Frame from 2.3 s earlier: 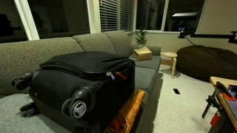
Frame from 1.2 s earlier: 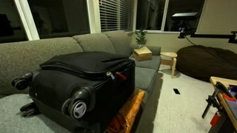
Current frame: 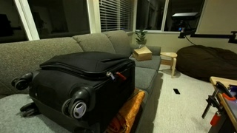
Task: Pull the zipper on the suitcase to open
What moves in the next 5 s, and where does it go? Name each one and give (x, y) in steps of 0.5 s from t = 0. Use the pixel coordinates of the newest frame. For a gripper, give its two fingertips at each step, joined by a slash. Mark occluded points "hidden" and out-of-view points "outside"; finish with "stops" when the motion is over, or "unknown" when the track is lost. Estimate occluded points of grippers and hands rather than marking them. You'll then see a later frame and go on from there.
gripper: outside (200, 5)/(211, 2) (182, 16)/(184, 17) (170, 23)/(167, 25) (168, 27)/(165, 29) (155, 34)/(149, 37) (145, 43)/(135, 46) (140, 53)/(129, 57) (139, 62)/(127, 67) (134, 65)/(123, 71) (132, 67)/(121, 73)

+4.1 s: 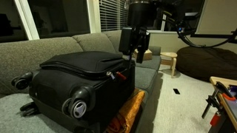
gripper: (138, 63)/(127, 68) (134, 66)/(122, 71) (132, 68)/(121, 74) (130, 74)/(119, 81) (126, 75)/(115, 82) (121, 74)/(109, 80) (119, 78)/(107, 85) (116, 78)/(103, 84) (114, 76)/(102, 81) (111, 78)/(106, 80) (110, 78)/(107, 79)

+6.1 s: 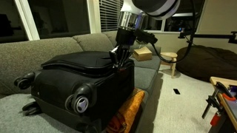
silver zipper pull: (116, 68) (120, 65) (124, 62) (128, 60) (130, 59) (131, 59) stops
gripper: (117, 71)/(116, 71) (121, 68)/(120, 68) (125, 65)/(125, 65) (128, 63)/(128, 63) (130, 62)/(130, 62) (132, 63)/(131, 63) stops

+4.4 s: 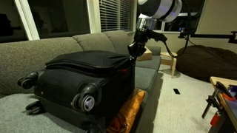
silver zipper pull: (133, 58) (133, 58) (131, 60) (131, 61) (131, 61) (131, 61) (131, 61) (130, 61) (129, 62) stops
gripper: (133, 63)/(133, 63) (133, 63)/(133, 63) (139, 61)/(135, 61) (145, 59)/(138, 59) (146, 59)/(138, 59) (146, 59)/(138, 59) (142, 62)/(135, 63) (137, 62)/(130, 64) (133, 63)/(126, 64) (132, 63)/(126, 65) (130, 63)/(126, 65)

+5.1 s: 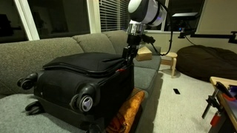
gripper: (130, 63)/(126, 65) (131, 63)/(126, 64) (134, 64)/(129, 64) (140, 62)/(135, 62) (145, 60)/(140, 61) (145, 61)/(138, 62) (142, 62)/(135, 63) (138, 62)/(131, 63) (136, 63)/(130, 63) (134, 63)/(130, 64) (133, 63)/(131, 63)

